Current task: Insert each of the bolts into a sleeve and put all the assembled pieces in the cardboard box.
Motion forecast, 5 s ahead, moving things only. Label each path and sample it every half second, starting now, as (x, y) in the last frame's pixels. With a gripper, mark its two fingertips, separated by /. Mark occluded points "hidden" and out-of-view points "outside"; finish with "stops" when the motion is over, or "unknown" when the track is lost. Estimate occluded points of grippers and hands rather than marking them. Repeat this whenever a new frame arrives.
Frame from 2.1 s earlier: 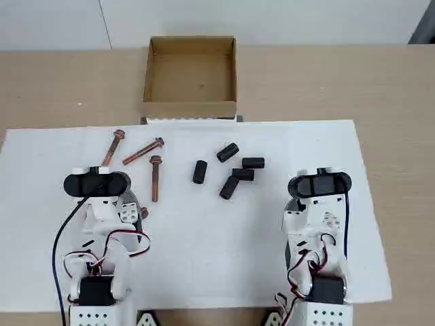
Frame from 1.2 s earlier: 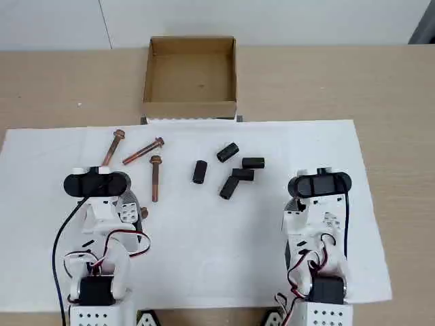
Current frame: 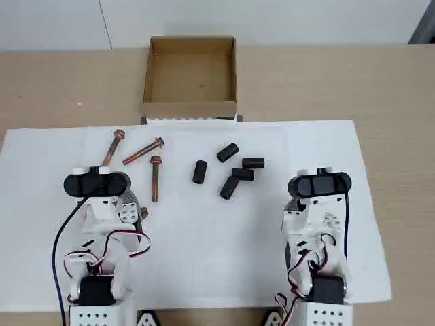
left gripper: (114, 186)/(122, 186) (112, 178)/(128, 178) (111, 171)/(133, 171) (110, 165)/(135, 166) (111, 160)/(136, 160) (115, 152)/(141, 152) (84, 164)/(108, 162) (73, 176)/(94, 173) (73, 176)/(94, 173) (76, 179)/(97, 176) (78, 181)/(99, 178)
right gripper: (298, 196)/(307, 194) (298, 196)/(307, 194) (298, 196)/(307, 194) (298, 196)/(307, 194) (300, 192)/(310, 191) (305, 184)/(318, 184) (280, 178)/(298, 174) (237, 177)/(257, 175) (219, 179)/(240, 183) (217, 179)/(239, 186) (217, 181)/(238, 189)

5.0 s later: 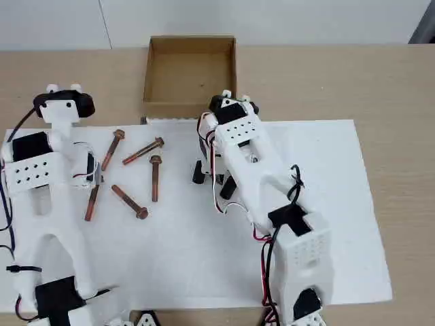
black sleeve: (229, 187) (216, 191) (216, 194) (238, 169) (279, 180) (290, 207) (290, 212) (291, 208) (293, 198) (302, 178) (304, 190)
copper-colored bolt: (144, 151) (144, 151) (144, 151) (144, 151) (144, 151) (144, 151) (145, 150) hidden hidden (124, 121) (115, 142)
left gripper: (78, 181)/(99, 178) (77, 179)/(98, 176) (77, 179)/(98, 176) (93, 169)/(113, 171) (122, 150)/(140, 158) (134, 142)/(149, 152) (140, 144)/(151, 155) (141, 137)/(150, 147) (138, 125)/(145, 131) (124, 120)/(132, 126) (113, 135)/(123, 139)
right gripper: (217, 181)/(238, 189) (208, 187)/(224, 187) (209, 188)/(224, 190) (230, 163)/(246, 167) (272, 172)/(288, 178) (283, 199)/(299, 206) (283, 204)/(300, 211) (284, 201)/(301, 207) (286, 191)/(303, 198) (293, 178)/(312, 181) (287, 191)/(305, 190)

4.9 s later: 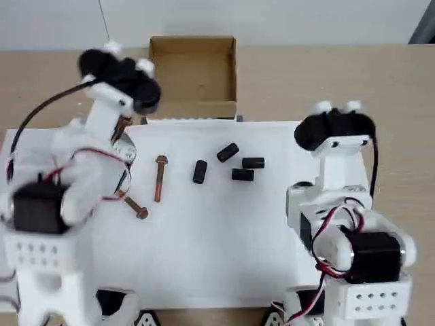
black sleeve: (304, 190) hidden hidden (198, 213) (195, 211) (196, 209) (200, 208) hidden hidden hidden hidden
copper-colored bolt: (116, 137) (111, 165) (123, 178) (154, 182) (171, 185) (175, 180) (181, 184) (188, 191) (198, 201) (212, 184) (229, 150)
left gripper: (114, 129)/(124, 134) (107, 158)/(119, 158) (115, 173)/(126, 170) (145, 178)/(158, 173) (161, 179)/(172, 174) (164, 173)/(175, 168) (170, 176)/(182, 171) (177, 182)/(190, 179) (185, 190)/(201, 190) (174, 192)/(189, 193) (150, 190)/(164, 192)
right gripper: (294, 190)/(313, 190) (255, 193)/(273, 188) (217, 201)/(233, 192) (190, 211)/(204, 202) (185, 213)/(201, 200) (185, 212)/(203, 198) (189, 209)/(207, 195) (191, 209)/(209, 194) (193, 209)/(210, 194) (204, 189)/(220, 176) (221, 155)/(238, 145)

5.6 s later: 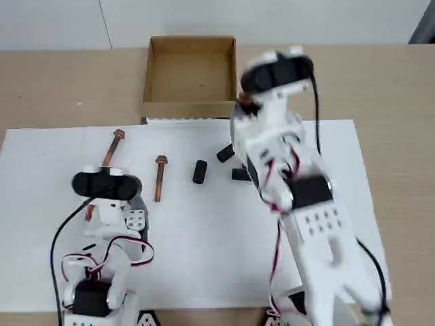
black sleeve: (251, 109) (227, 75) (210, 55) hidden hidden hidden hidden hidden hidden (218, 82) (218, 82)
copper-colored bolt: (250, 109) (226, 73) (210, 54) hidden hidden hidden hidden hidden hidden (218, 83) (218, 83)
left gripper: (122, 188)/(133, 190) (125, 193)/(135, 195) (127, 196)/(137, 198) (127, 196)/(137, 198) (127, 196)/(137, 198) (127, 196)/(137, 198) (127, 196)/(137, 198) (126, 195)/(135, 197) (123, 195)/(132, 197) stops
right gripper: (241, 114)/(258, 109) (219, 80)/(234, 75) (203, 61)/(218, 57) (202, 72)/(219, 67) (199, 83)/(220, 78) (196, 106)/(219, 105) (189, 136)/(212, 137) (185, 153)/(208, 155) (185, 160)/(207, 162) (184, 168)/(206, 169) (185, 169)/(205, 170)

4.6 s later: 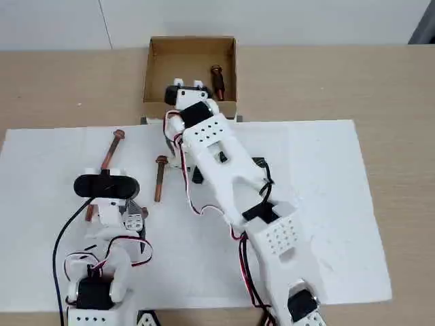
left gripper: (120, 195)/(129, 197) (120, 195)/(129, 197) (120, 195)/(129, 197) (120, 195)/(129, 197) (120, 195)/(129, 197) (120, 195)/(129, 197) (120, 195)/(129, 197) (120, 195)/(129, 197) (115, 184)/(124, 184) (107, 158)/(118, 158) (102, 143)/(117, 144)
right gripper: (184, 169)/(206, 170) (186, 169)/(205, 170) (187, 169)/(204, 170) (188, 169)/(204, 171) (188, 170)/(204, 171) (188, 170)/(204, 172) (188, 172)/(204, 172) (184, 160)/(200, 160) (218, 130)/(236, 134) (263, 153)/(282, 159) (276, 184)/(294, 190)

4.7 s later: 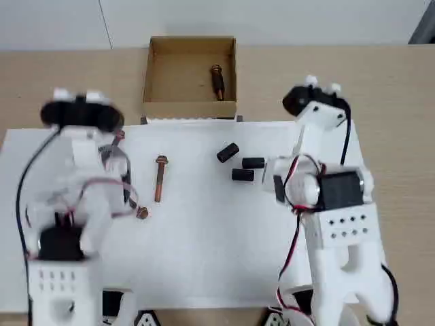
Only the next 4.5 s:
copper-colored bolt: (112, 149) (112, 149) (112, 149) (112, 149) (112, 149) hidden hidden (159, 120) (154, 143) (148, 172)
left gripper: (104, 146)/(116, 146) (101, 141)/(117, 143) (100, 136)/(118, 141) (101, 138)/(118, 143) (107, 145)/(121, 150) (110, 145)/(119, 149) (115, 131)/(123, 135) (149, 114)/(159, 119) (151, 137)/(163, 140) (143, 169)/(157, 171)
right gripper: (277, 173)/(294, 180) (276, 192)/(294, 197) (277, 203)/(294, 208) (277, 202)/(295, 207) (277, 203)/(295, 207) (276, 205)/(294, 209) (278, 199)/(295, 203) (274, 200)/(293, 203) (271, 200)/(291, 201) (270, 199)/(290, 198)

